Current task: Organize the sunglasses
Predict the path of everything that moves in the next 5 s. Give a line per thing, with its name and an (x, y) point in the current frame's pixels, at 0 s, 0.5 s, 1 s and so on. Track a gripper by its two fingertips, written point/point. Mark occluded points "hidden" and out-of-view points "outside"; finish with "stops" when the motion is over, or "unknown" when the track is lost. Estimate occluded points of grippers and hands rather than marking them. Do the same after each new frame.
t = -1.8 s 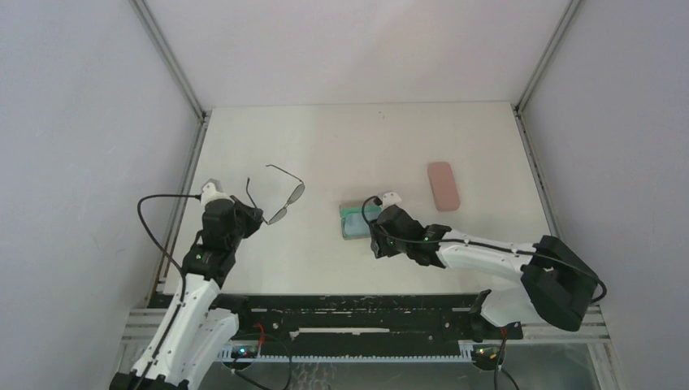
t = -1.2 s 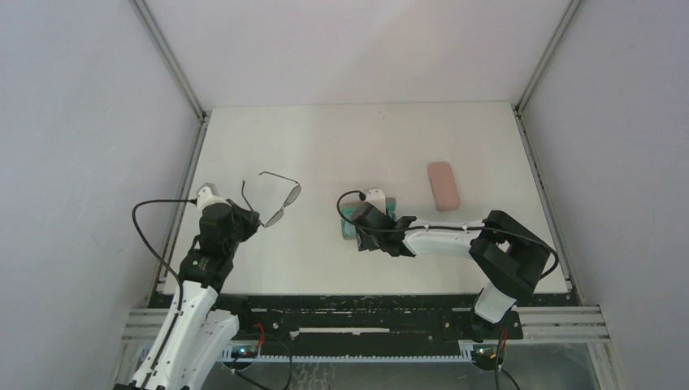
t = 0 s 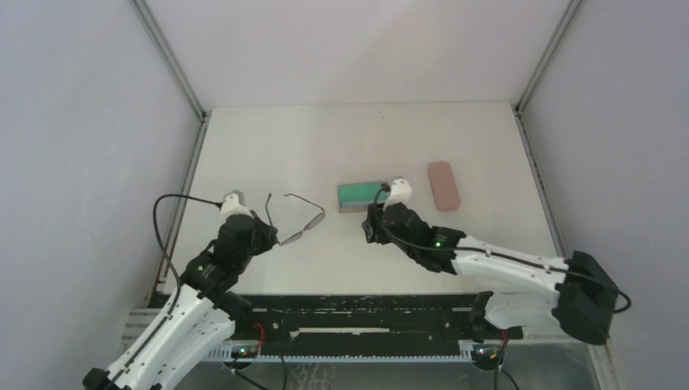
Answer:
wire-frame sunglasses: (298, 222) (302, 226) (301, 225) (299, 224) (299, 224) (299, 224) (317, 235) (340, 249) (359, 261) (355, 257) (338, 251)
glasses case with teal lining: (365, 197) (365, 199) (365, 201) (365, 201) (365, 206) (367, 211) stops
left gripper: (278, 241)/(274, 237) (282, 245)/(278, 241) (282, 246)/(279, 241) (280, 246)/(277, 241) (280, 246)/(277, 241) (280, 246)/(277, 241) (295, 253)/(293, 248) (315, 262)/(314, 258) (337, 268)/(336, 264) (335, 268)/(334, 264) (322, 269)/(320, 264)
right gripper: (369, 240)/(364, 225) (384, 236)/(379, 222) (373, 225)/(370, 212) (364, 219)/(362, 207) (363, 226)/(361, 214) (365, 233)/(363, 221) (382, 239)/(377, 225) (403, 246)/(397, 229) (411, 254)/(404, 235) stops

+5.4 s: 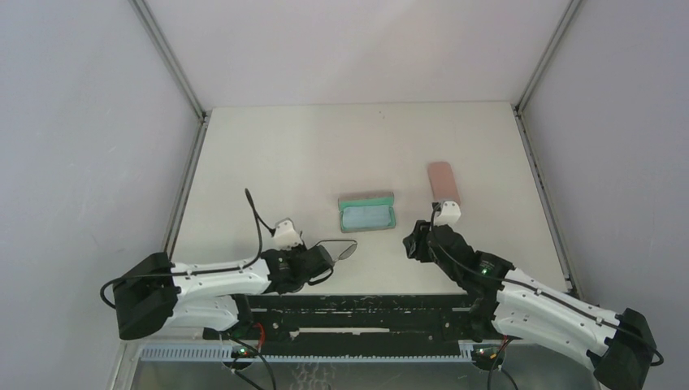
wire-frame sunglasses: (331, 255) (331, 256) (331, 256) (331, 256) (330, 257) (328, 260) (335, 265) (369, 261) (378, 263) stops
left gripper: (322, 270)/(320, 266) (318, 269)/(316, 259) (286, 235)/(283, 219) (280, 236)/(276, 219) (280, 238)/(276, 221) (280, 238)/(276, 221) (280, 238)/(276, 221) (280, 239)/(277, 222) (283, 240)/(280, 223) stops
right gripper: (410, 256)/(404, 239) (408, 255)/(401, 239) (371, 254)/(361, 242) (338, 261)/(331, 249) (333, 262)/(328, 253) (333, 263)/(328, 256) (344, 261)/(340, 256) (380, 260)/(378, 254) (389, 261)/(386, 255) stops

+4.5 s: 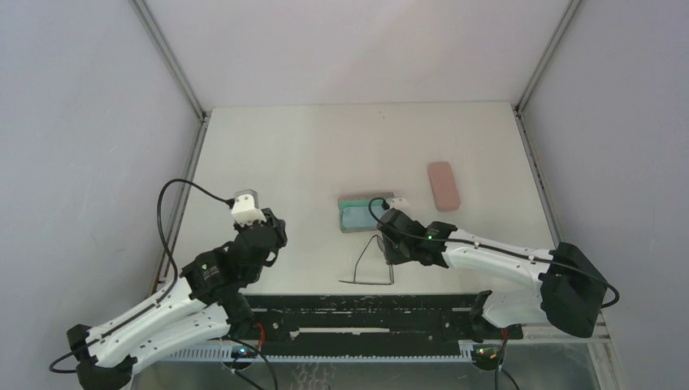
wire-frame sunglasses: (378, 263) (378, 263) (379, 264) (377, 252) (373, 245) (377, 243) (388, 235) (415, 211) (402, 216) (393, 224) (404, 226)
left gripper: (286, 240)/(283, 223) (287, 240)/(284, 222) (287, 240)/(284, 222) (310, 243)/(316, 225) (341, 256)/(348, 238) (352, 252)/(359, 234) (352, 249)/(359, 231) (347, 249)/(355, 230) (360, 242)/(369, 222) (373, 237)/(383, 217) (373, 224)/(384, 208)
right gripper: (389, 262)/(386, 256) (389, 262)/(386, 256) (389, 262)/(386, 256) (388, 250)/(385, 245) (381, 242)/(379, 236) (384, 240)/(382, 234) (397, 233)/(395, 228) (423, 213)/(423, 207) (410, 218)/(410, 212) (398, 226)/(397, 220) (408, 228)/(407, 222)

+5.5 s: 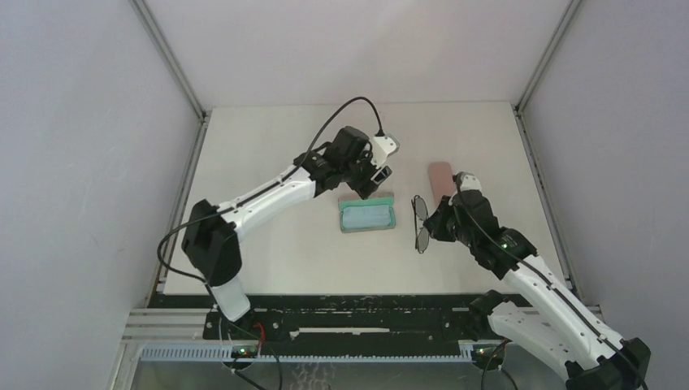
wire-frame sunglasses: (421, 224) (422, 223) (422, 223) (422, 223) (421, 226) (418, 229) (413, 231) (397, 230) (375, 229) (361, 231) (358, 235)
glasses case with teal lining: (367, 212) (367, 212) (367, 212) (369, 212) (363, 213) (354, 231) (353, 239) stops
left gripper: (365, 197)/(377, 187) (363, 198)/(377, 194) (364, 201)/(373, 200) (363, 200)/(369, 200) (351, 203)/(356, 201) (341, 225)/(345, 222) (342, 235)/(344, 231) (346, 238)/(349, 228) (345, 239)/(351, 227) (339, 237)/(346, 226) (340, 237)/(348, 227)
right gripper: (424, 226)/(424, 221) (425, 225)/(425, 220) (425, 225)/(425, 220) (425, 225)/(425, 220) (425, 228)/(425, 223) (423, 231)/(423, 226) (416, 233)/(416, 228) (402, 231)/(402, 226) (380, 231)/(380, 227) (365, 234)/(365, 229) (362, 237)/(362, 232)

